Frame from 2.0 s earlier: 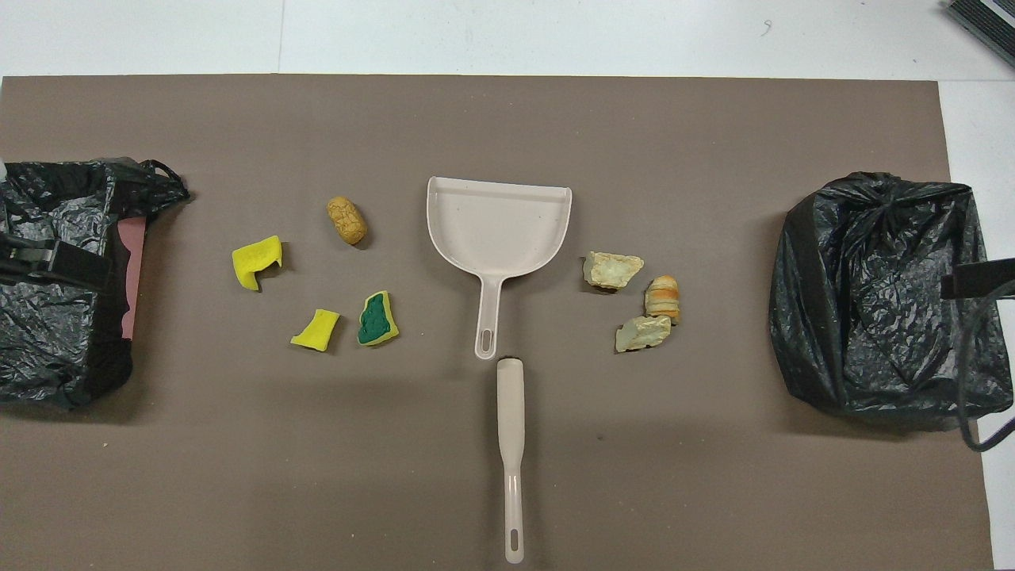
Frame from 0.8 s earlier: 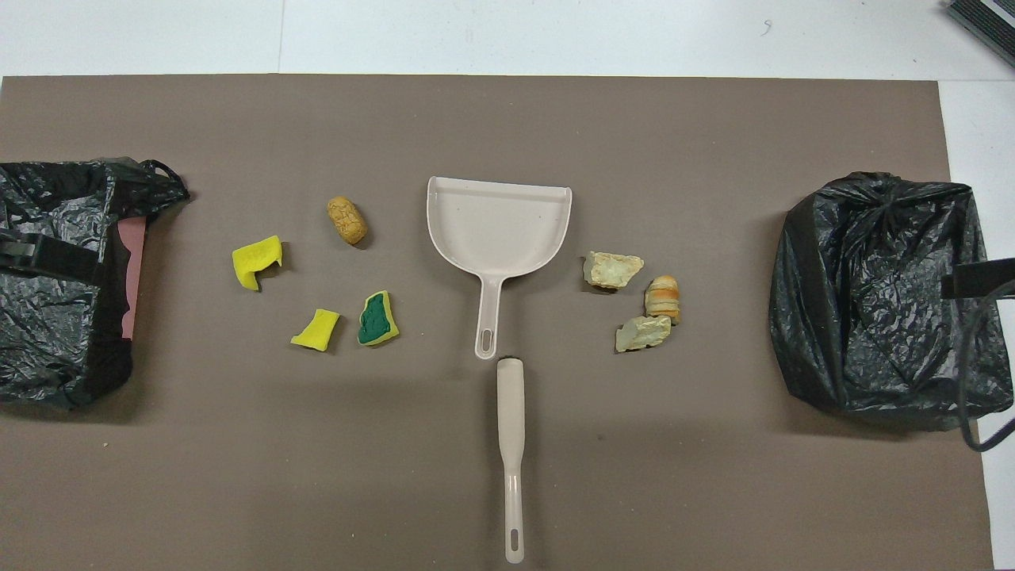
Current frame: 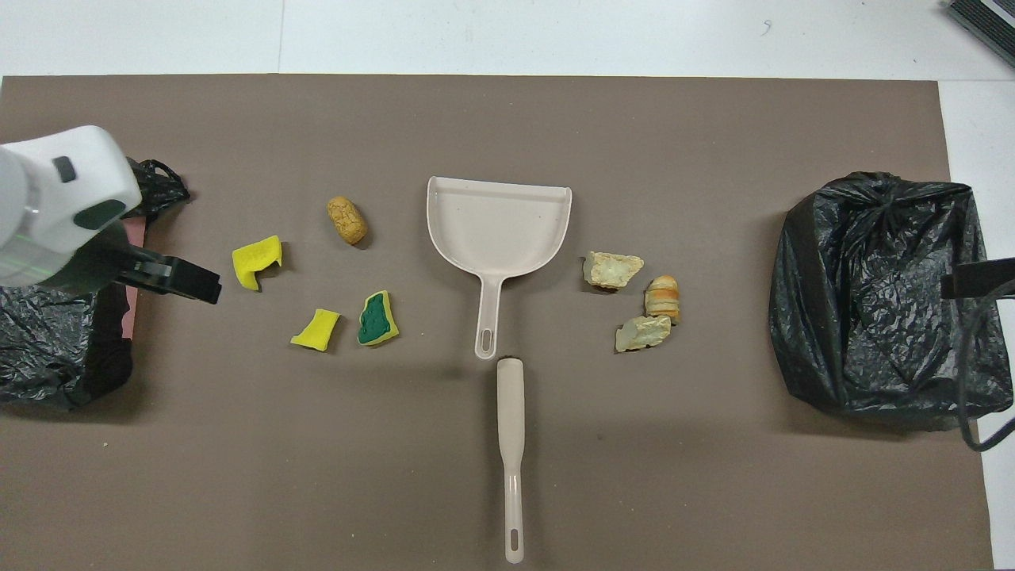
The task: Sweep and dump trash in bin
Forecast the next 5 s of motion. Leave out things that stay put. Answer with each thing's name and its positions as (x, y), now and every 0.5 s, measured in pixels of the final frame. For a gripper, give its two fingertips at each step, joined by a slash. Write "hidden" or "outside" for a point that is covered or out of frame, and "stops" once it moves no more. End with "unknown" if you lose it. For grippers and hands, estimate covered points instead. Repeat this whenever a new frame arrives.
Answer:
beige dustpan: (498, 241) (498, 241) (498, 241) (498, 241) (498, 241) (498, 241) (498, 241) (485, 232) (471, 225) (473, 225) (468, 242)
beige hand brush: (511, 455) (511, 455) (511, 455) (511, 455) (511, 455) (505, 456) (497, 458) (422, 435) (345, 374) (364, 351) (426, 383)
robot's left gripper: (212, 291)/(136, 274) (368, 330)/(297, 316) (474, 392)/(407, 377) (527, 464)/(467, 449) (533, 479)/(473, 465) (526, 475)/(483, 467) (505, 474)/(489, 471) (433, 456)/(416, 453) (350, 395)/(331, 394) (371, 371)/(354, 369) (432, 408)/(416, 401)
robot's right gripper: outside/(950, 286) outside/(950, 286) outside/(950, 286) outside/(950, 286) outside/(950, 286) outside/(950, 286) outside/(950, 286) outside/(946, 289) (1002, 312)/(905, 317) (923, 309)/(833, 310) (861, 301)/(775, 299)

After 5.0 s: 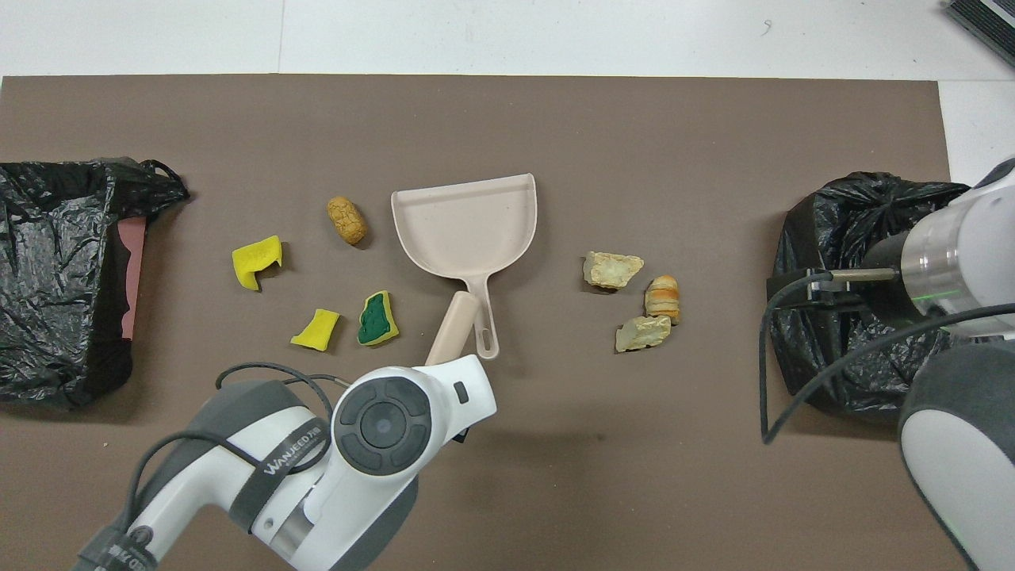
beige dustpan: (468, 241) (465, 253) (465, 254) (465, 254) (465, 254) (466, 258) (476, 281) (485, 303) (488, 331) (478, 355) (476, 357)
beige hand brush: (425, 382) (449, 394) (340, 334) (235, 298) (179, 289) (200, 287) (229, 274) (258, 262) (283, 263) (306, 295) (350, 330)
curved yellow sponge piece: (257, 260) (257, 260) (257, 260) hidden (257, 260) (261, 261) (283, 265) (305, 269) (323, 282) (339, 320) hidden
green and yellow sponge piece: (377, 320) (377, 320) (377, 320) (377, 320) (377, 320) (377, 320) (377, 320) (377, 320) (376, 323) (381, 346) (385, 384)
brown oval nugget: (346, 220) (346, 220) (346, 220) (346, 220) (346, 220) (347, 222) (353, 230) (359, 237) (370, 257) (392, 300) (407, 349)
robot's left gripper: (428, 406)/(412, 399) (458, 423)/(442, 415) (347, 347)/(329, 342) (236, 322)/(219, 319) (166, 309)/(150, 304) (207, 309)/(191, 303) (234, 283)/(219, 277) (275, 265)/(263, 255) (266, 275)/(259, 261) (285, 310)/(281, 295) (327, 348)/(323, 334)
robot's right gripper: (861, 301)/(775, 299) (847, 299)/(763, 299) (754, 279)/(681, 300) (603, 283)/(547, 316) (551, 318)/(502, 352) (545, 325)/(512, 348) (536, 319)/(521, 333) (586, 314)/(577, 334) (607, 356)/(603, 377) (586, 364)/(583, 385) (585, 364)/(582, 385)

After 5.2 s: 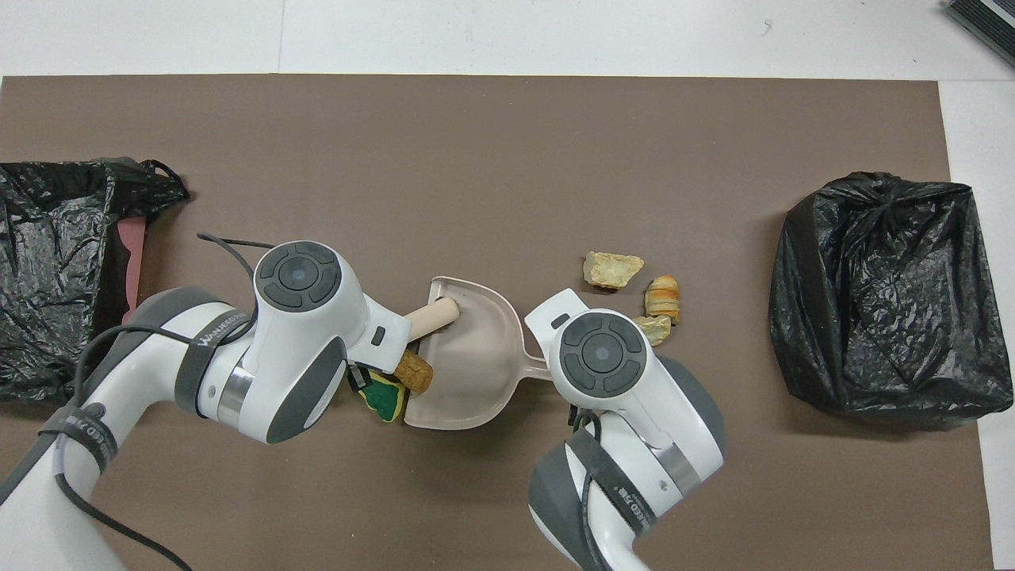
beige dustpan: (476, 357) (476, 359) (478, 365) (482, 374) (482, 374) (482, 374) (487, 365) (531, 329) (675, 280) (818, 251) (956, 278)
beige hand brush: (373, 343) (326, 335) (227, 349) (254, 407) (355, 418) (421, 415) (381, 380) (364, 370) (417, 416) (460, 454) (472, 466)
curved yellow sponge piece: hidden (326, 376) (320, 373) (329, 373) (393, 373) (467, 377) (466, 365) (508, 329) (645, 280) (786, 252) (924, 280)
small yellow sponge piece: hidden hidden (290, 358) (300, 358) (373, 353) (449, 356) (451, 338) (499, 300) (639, 245) (781, 213) (918, 243)
green and yellow sponge piece: (382, 398) (380, 397) (379, 397) (382, 398) (405, 406) (459, 417) (460, 407) (499, 372) (628, 324) (763, 296) (905, 326)
brown oval nugget: (411, 370) (410, 373) (409, 376) (411, 380) (431, 387) (495, 406) (499, 398) (539, 367) (672, 326) (811, 303) (957, 327)
robot's left gripper: (354, 359)/(348, 345) (316, 334)/(306, 320) (226, 369)/(210, 364) (263, 425)/(245, 429) (372, 430)/(356, 433) (444, 432)/(428, 434) (388, 388)/(372, 392) (371, 378)/(355, 381) (427, 415)/(410, 417) (478, 476)/(462, 479) (486, 482)/(470, 485)
robot's right gripper: (585, 365)/(582, 385) (585, 365)/(582, 385) (585, 363)/(584, 384) (588, 358)/(589, 378) (588, 358)/(589, 378) (588, 358)/(589, 378) (588, 356)/(589, 377) (641, 323)/(638, 345) (784, 290)/(776, 314) (992, 300)/(983, 323) outside

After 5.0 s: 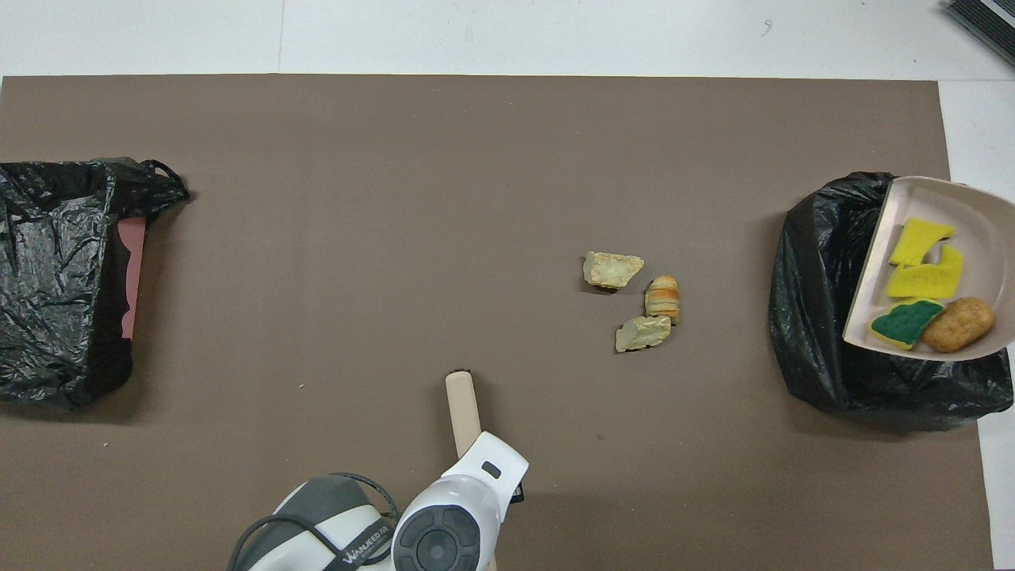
beige dustpan: (955, 276) (970, 311) (978, 321) (997, 336) (923, 328) (741, 233) (569, 173) (468, 166) (456, 179) stops
beige hand brush: (473, 468) (456, 441) (452, 428) stops
curved yellow sponge piece: (926, 278) (890, 318) (888, 322) (887, 314) hidden (887, 314) stops
small yellow sponge piece: (920, 241) (885, 283) (882, 282) (888, 278) hidden (888, 278) stops
green and yellow sponge piece: (906, 324) (892, 364) (885, 368) (885, 366) hidden (885, 366) stops
brown oval nugget: (958, 325) (940, 358) (924, 363) (944, 362) hidden (950, 360) stops
robot's left gripper: (487, 483)/(471, 486) (476, 456)/(460, 460) (453, 390)/(406, 401) (395, 316)/(335, 328) (276, 237)/(214, 247) (186, 225)/(116, 226) (131, 228)/(48, 225) (117, 260)/(30, 254) (116, 267)/(30, 257) (126, 269)/(40, 257) (233, 259)/(160, 239)
robot's right gripper: outside outside outside outside outside (886, 296)/(870, 320) (627, 281)/(605, 290) (484, 272)/(463, 273) (473, 278)/(452, 279) (492, 293)/(430, 300) (499, 406)/(437, 426)

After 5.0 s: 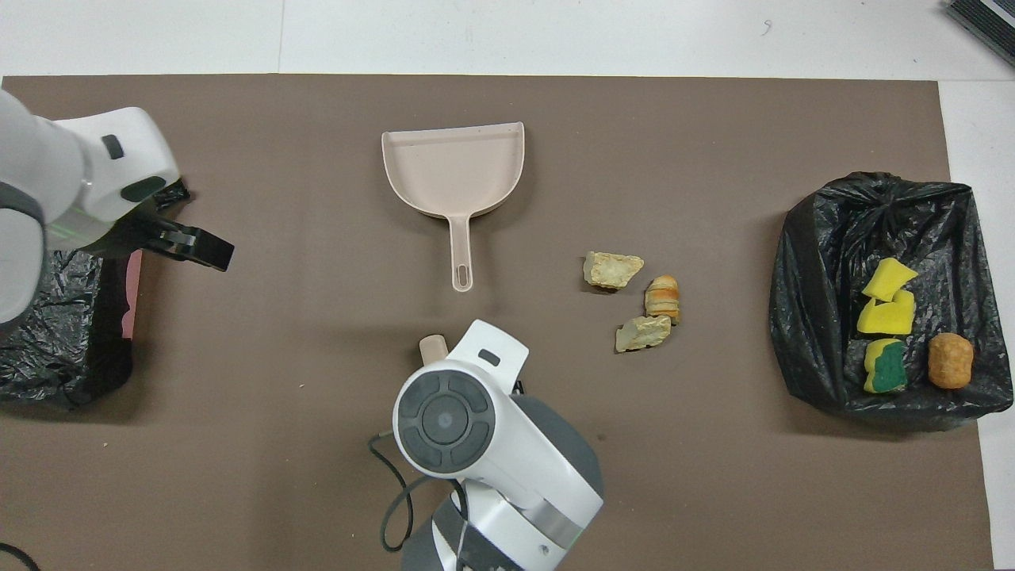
beige dustpan: (455, 182) (455, 182) (455, 182) (445, 171) (436, 161) (426, 190) (414, 260) (431, 302) (461, 316) (474, 316) (484, 316)
beige hand brush: (452, 428) (452, 428) (455, 427) (518, 400) (582, 374) (645, 354) (707, 340) (674, 342) (601, 343) (531, 359) (564, 353)
large croissant piece: (612, 270) (612, 270) (612, 270) (612, 270) (612, 270) (612, 270) (612, 270) (612, 270) (550, 274) (498, 273) (504, 275)
orange striped croissant piece: (663, 298) (663, 298) (663, 298) (663, 298) (663, 298) (663, 298) (663, 298) (648, 298) (581, 297) (504, 309) (509, 313)
pale croissant piece: (642, 333) (642, 333) (642, 333) (642, 333) (642, 333) (642, 333) (642, 333) (632, 336) (579, 350) (548, 338) hidden
robot's left gripper: (225, 259)/(151, 240) (369, 256)/(305, 242) (457, 253)/(397, 249) (491, 258)/(447, 257) (462, 238)/(443, 238) (401, 243)/(381, 238) (360, 321)/(343, 308) (354, 345)/(344, 327) (374, 344)/(369, 323) (390, 347)/(385, 327) (403, 343)/(399, 323)
robot's right gripper: (499, 400)/(436, 418) (499, 455)/(442, 480) (478, 467)/(455, 477) (483, 463)/(467, 470) (570, 435)/(552, 440) (701, 386)/(680, 388) (746, 381)/(727, 383) (691, 382)/(674, 384) (619, 383)/(603, 385) (540, 411)/(524, 413) (587, 409)/(569, 411)

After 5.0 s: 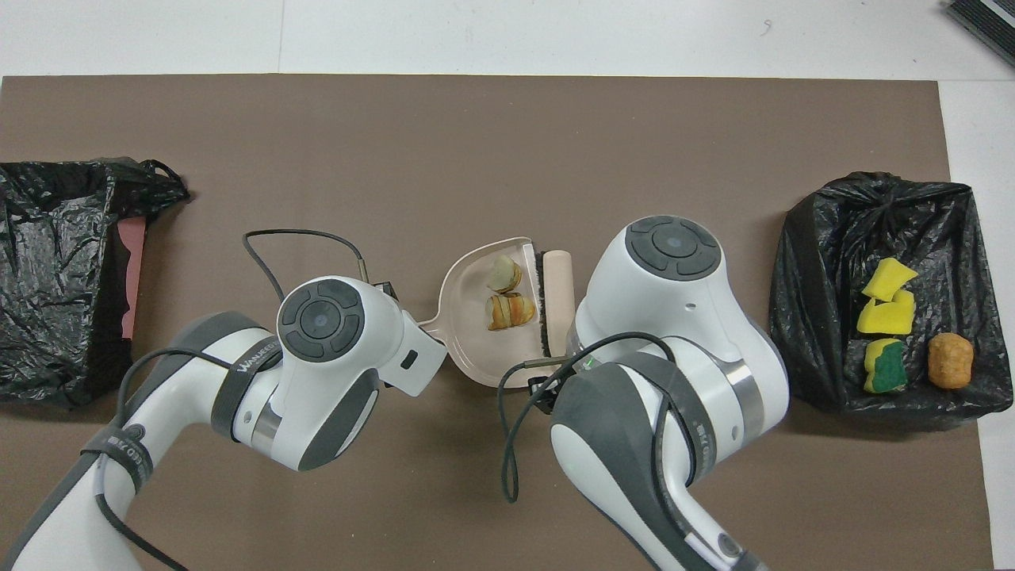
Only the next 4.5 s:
beige dustpan: (484, 316) (488, 320) (482, 316) (446, 290) (389, 243) (301, 186) (184, 191) (63, 234) (17, 267) (6, 289)
beige hand brush: (563, 352) (583, 370) (532, 369) (546, 369) (526, 441) (501, 476) stops
large croissant piece: (504, 274) (506, 279) (496, 272) (452, 240) (391, 188) (300, 128) (183, 132) (62, 172) (10, 207) (2, 236)
orange striped croissant piece: (509, 312) (511, 317) (503, 315) (470, 285) (415, 237) (333, 182) (217, 188) (90, 232) (21, 260) (6, 279)
pale croissant piece: hidden (552, 349) (475, 353) (442, 324) (386, 281) (301, 233) (184, 240) (50, 280) (2, 318) (5, 336)
robot's left gripper: (403, 344)/(399, 323) (401, 343)/(398, 323) (399, 343)/(396, 323) (359, 317)/(355, 298) (289, 277)/(284, 256) (191, 236)/(185, 214) (71, 240)/(65, 216) outside outside outside
robot's right gripper: (582, 411)/(564, 413) (612, 416)/(595, 419) (546, 423)/(529, 425) (567, 427)/(547, 428) (534, 506)/(514, 507) (515, 535)/(497, 536) (516, 531)/(499, 532) (529, 507)/(490, 510) (567, 395)/(504, 390) (672, 300)/(606, 292)

